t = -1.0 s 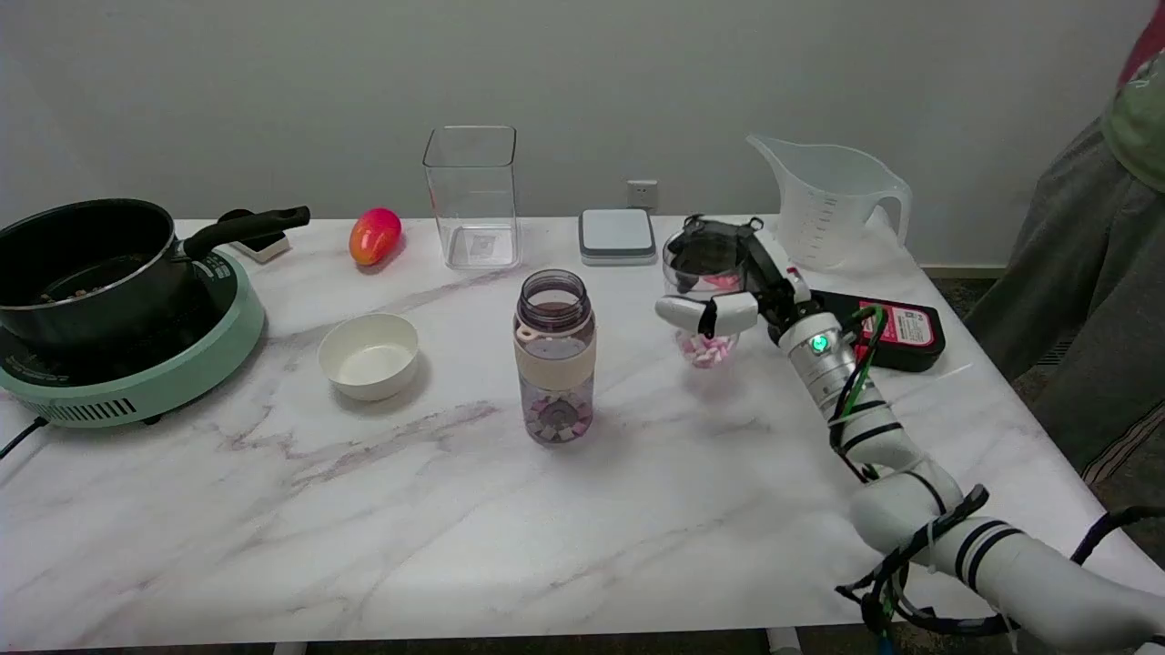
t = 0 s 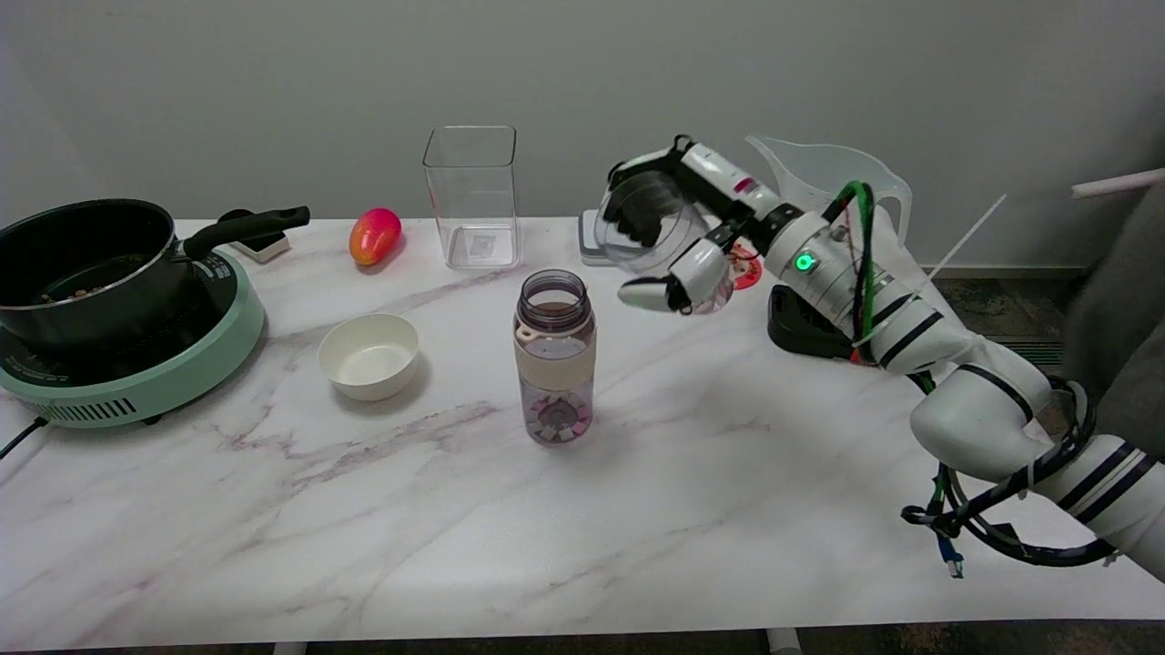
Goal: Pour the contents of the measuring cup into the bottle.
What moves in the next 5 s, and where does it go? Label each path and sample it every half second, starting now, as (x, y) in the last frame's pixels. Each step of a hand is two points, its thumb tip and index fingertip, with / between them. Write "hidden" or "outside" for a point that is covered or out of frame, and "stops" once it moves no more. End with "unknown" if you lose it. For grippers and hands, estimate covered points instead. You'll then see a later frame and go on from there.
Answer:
clear measuring cup: (668, 242) (675, 247) (681, 252) (688, 257) (673, 213) (648, 204) (624, 207) (610, 211) (603, 207) (597, 204) (597, 199)
small pink pieces: (706, 291) (718, 285) (729, 279) (741, 273) (732, 220) (706, 206) (679, 207) (661, 209) (648, 211) (632, 215) (607, 230)
right robot hand: (621, 293)/(612, 213) (632, 300)/(619, 221) (644, 308)/(626, 229) (655, 315)/(633, 237) (652, 275)/(617, 193) (632, 260)/(590, 180) (613, 271)/(568, 195) (603, 280)/(552, 206) (597, 280)/(544, 207) stops

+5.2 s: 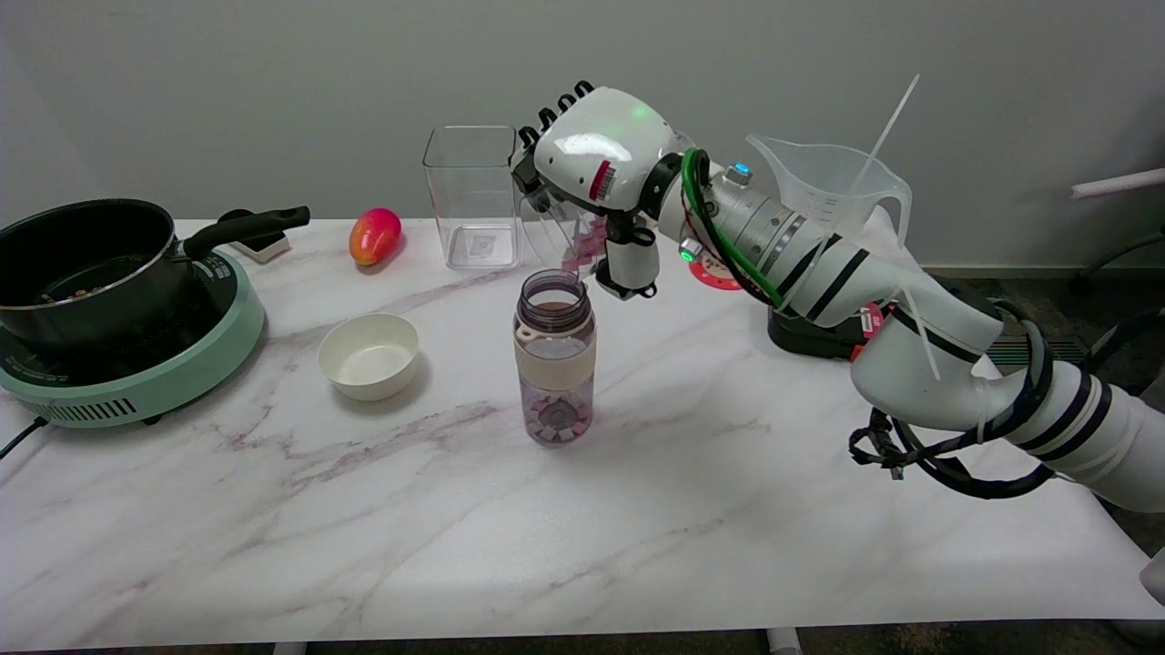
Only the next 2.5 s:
small pink pieces: (597, 237) (575, 273) (566, 346) (561, 395) (560, 404) (559, 413)

